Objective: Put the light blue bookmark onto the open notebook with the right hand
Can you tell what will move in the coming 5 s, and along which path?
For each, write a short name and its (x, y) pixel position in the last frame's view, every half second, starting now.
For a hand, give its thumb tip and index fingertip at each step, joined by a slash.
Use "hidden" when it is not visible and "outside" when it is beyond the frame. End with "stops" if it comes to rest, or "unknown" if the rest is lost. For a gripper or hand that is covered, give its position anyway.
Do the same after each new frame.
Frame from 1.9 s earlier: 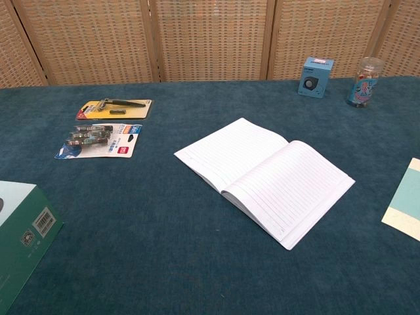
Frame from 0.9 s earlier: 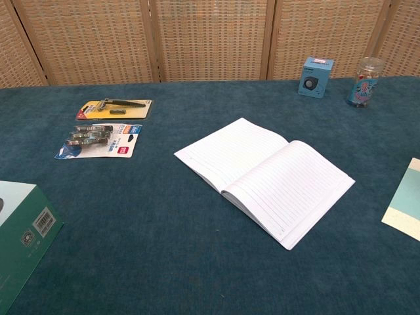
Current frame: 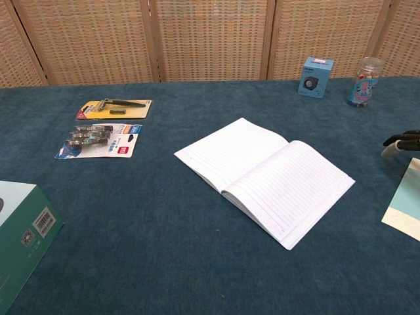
light blue bookmark with tassel: (417, 199) (417, 199) (417, 199) (419, 204) (419, 209) (419, 215) (419, 219) stops
right robot hand: (419, 171)/(383, 156) (419, 179)/(391, 162) (419, 184)/(405, 163) outside outside outside outside outside outside (419, 217)/(419, 187) (419, 219)/(419, 190)

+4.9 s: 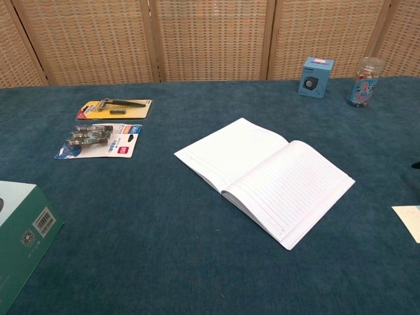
light blue bookmark with tassel: (419, 219) (419, 219) (419, 219) (419, 219) (419, 221) (419, 217) (419, 193) (410, 118) (335, 82) (263, 108) (248, 134)
right robot hand: (419, 219)/(419, 189) (419, 222)/(419, 194) (419, 223)/(419, 195) (419, 223)/(419, 200) (419, 222)/(419, 203) (419, 215)/(419, 198) (419, 192)/(419, 176) (419, 123)/(393, 106) (355, 94)/(308, 76) (283, 119)/(236, 105) (267, 140)/(224, 131)

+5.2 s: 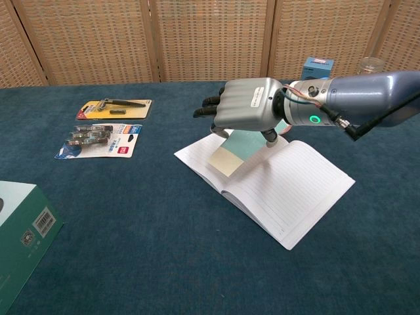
light blue bookmark with tassel: (250, 140) (245, 144) (233, 150) (230, 152) (230, 152) (231, 152) (243, 153) (250, 154) (251, 156) (249, 158) (247, 161)
right robot hand: (269, 146)/(227, 137) (266, 144)/(222, 138) (269, 142)/(209, 125) (249, 124)/(210, 123) (241, 141)/(213, 144) (248, 150)/(219, 155) (262, 153)/(234, 157) (270, 154)/(241, 158) (272, 157)/(242, 160) (271, 159)/(241, 162) (266, 162)/(237, 164)

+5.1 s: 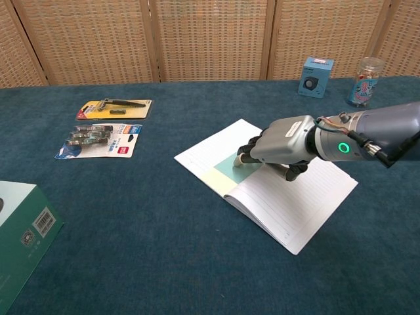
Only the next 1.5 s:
right robot hand: (265, 162)/(236, 165) (264, 159)/(234, 162) (253, 130)/(218, 132) (375, 71)/(419, 43)

